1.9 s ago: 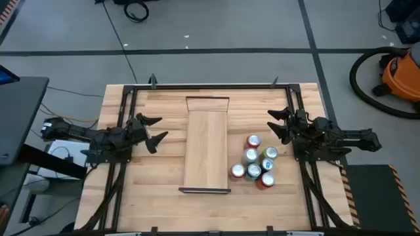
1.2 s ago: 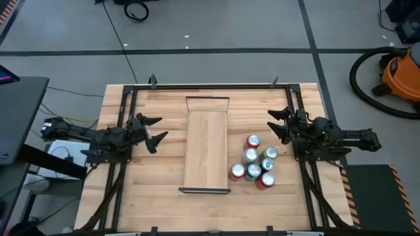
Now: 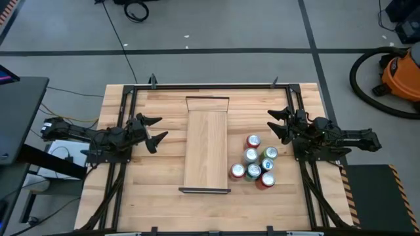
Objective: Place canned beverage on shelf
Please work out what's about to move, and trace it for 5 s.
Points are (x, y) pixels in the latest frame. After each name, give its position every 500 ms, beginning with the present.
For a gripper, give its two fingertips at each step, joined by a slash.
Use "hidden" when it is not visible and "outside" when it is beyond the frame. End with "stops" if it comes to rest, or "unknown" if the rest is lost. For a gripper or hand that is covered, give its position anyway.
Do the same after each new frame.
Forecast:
robot's left gripper: (162, 119)/(168, 133) (163, 119)/(168, 132) (162, 118)/(167, 129) (160, 114)/(165, 125) (170, 117)/(175, 133) (184, 118)/(191, 134) (206, 122)/(211, 139) (216, 126)/(220, 143) (226, 139)/(231, 156) (232, 137)/(238, 154) (233, 123)/(236, 140)
robot's right gripper: (267, 122)/(268, 111) (267, 122)/(268, 111) (270, 120)/(270, 109) (269, 117)/(272, 105) (266, 119)/(269, 106) (261, 125)/(264, 113) (258, 132)/(261, 119) (258, 131)/(262, 118) (257, 132)/(262, 119) (257, 131)/(262, 118) (256, 134)/(262, 122)

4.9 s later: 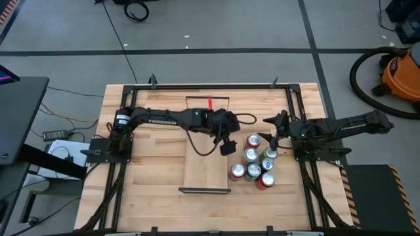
red soda can: (253, 143) (253, 143) (253, 143) (253, 143) (248, 143) (245, 142) (245, 142) (245, 143) (246, 143) (246, 143) (243, 139)
robot's left gripper: (232, 125)/(236, 142) (237, 122)/(236, 139) (240, 121)/(239, 138) (238, 123)/(236, 140) (239, 124)/(234, 141) (241, 125)/(239, 142) (246, 121)/(245, 139) (248, 128)/(246, 144) (248, 131)/(246, 147) (249, 134)/(247, 147) (247, 131)/(246, 143)
robot's right gripper: (257, 133)/(263, 121) (258, 134)/(265, 122) (268, 142)/(272, 129) (265, 144)/(271, 131) (255, 137)/(260, 125) (257, 129)/(264, 116) (252, 128)/(260, 117) stops

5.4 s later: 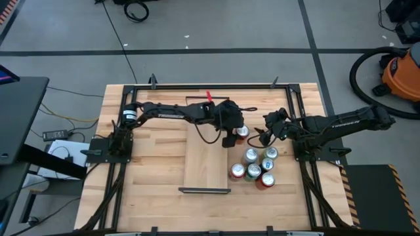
red soda can: (241, 134) (234, 127) (224, 126) (212, 122) (202, 115) (198, 114) stops
robot's left gripper: (244, 125)/(243, 138) (238, 118)/(237, 131) (225, 116)/(224, 129) (212, 109)/(214, 121) (200, 105)/(204, 116) (197, 104)/(201, 116) (196, 105)/(202, 118) (194, 100)/(200, 116) (209, 123)/(211, 142) (213, 135)/(213, 154) (210, 136)/(210, 154)
robot's right gripper: (255, 128)/(263, 117) (257, 129)/(265, 118) (253, 133)/(260, 120) (253, 133)/(259, 121) (251, 134)/(258, 121) (251, 134)/(258, 121) (251, 134)/(258, 121) (251, 134)/(258, 121) (250, 137)/(255, 123) (250, 152)/(251, 137) (251, 161)/(249, 145)

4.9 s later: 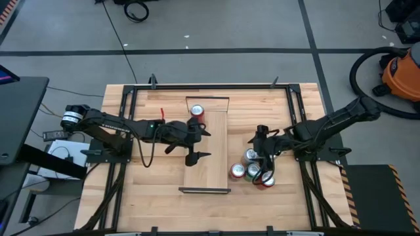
silver soda can: (249, 157) (248, 151) (245, 142) (240, 138) (241, 140) (252, 147) (254, 149) (254, 148) (253, 148) (252, 145) (251, 141)
robot's left gripper: (211, 135)/(211, 154) (210, 135)/(210, 153) (211, 134)/(211, 153) (216, 129)/(218, 147) (219, 125)/(222, 143) (219, 128)/(219, 146) (219, 125)/(219, 144) (213, 128)/(213, 147) stops
robot's right gripper: (250, 160)/(248, 144) (251, 160)/(250, 144) (243, 145)/(247, 131) (240, 140)/(244, 125) (244, 138)/(247, 124) (254, 146)/(253, 131) (260, 153)/(257, 139) (258, 151)/(256, 139) (256, 150)/(254, 140) (255, 147)/(254, 137) (254, 145)/(252, 133)

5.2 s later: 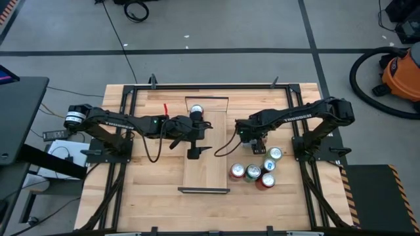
silver soda can: (251, 140) (247, 137) (240, 133) (233, 130) (229, 132) (228, 133) (227, 133) (224, 133) (221, 133) (222, 127) (223, 121)
robot's left gripper: (213, 128)/(212, 147) (213, 128)/(212, 147) (213, 122)/(213, 141) (218, 120)/(220, 140) (227, 122)/(226, 142) (232, 123)/(228, 142) (232, 125)/(229, 140) (232, 125)/(229, 140) (223, 124)/(223, 137) (212, 111)/(219, 122) (222, 109)/(229, 120)
robot's right gripper: (255, 147)/(253, 133) (255, 145)/(254, 133) (243, 138)/(243, 126) (233, 136)/(233, 122) (230, 141)/(229, 127) (230, 142)/(229, 128) (230, 141)/(229, 127) (230, 140)/(230, 123) (238, 138)/(240, 121) (239, 147)/(240, 130) (239, 147)/(241, 129)

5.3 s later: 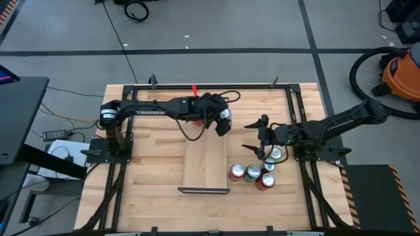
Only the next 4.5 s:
robot's left gripper: (222, 107)/(229, 118) (221, 107)/(228, 118) (220, 107)/(226, 118) (218, 106)/(226, 117) (218, 105)/(225, 118) (218, 106)/(225, 119) (218, 108)/(224, 121) (218, 104)/(226, 119) (223, 105)/(228, 123) (229, 118)/(229, 137)

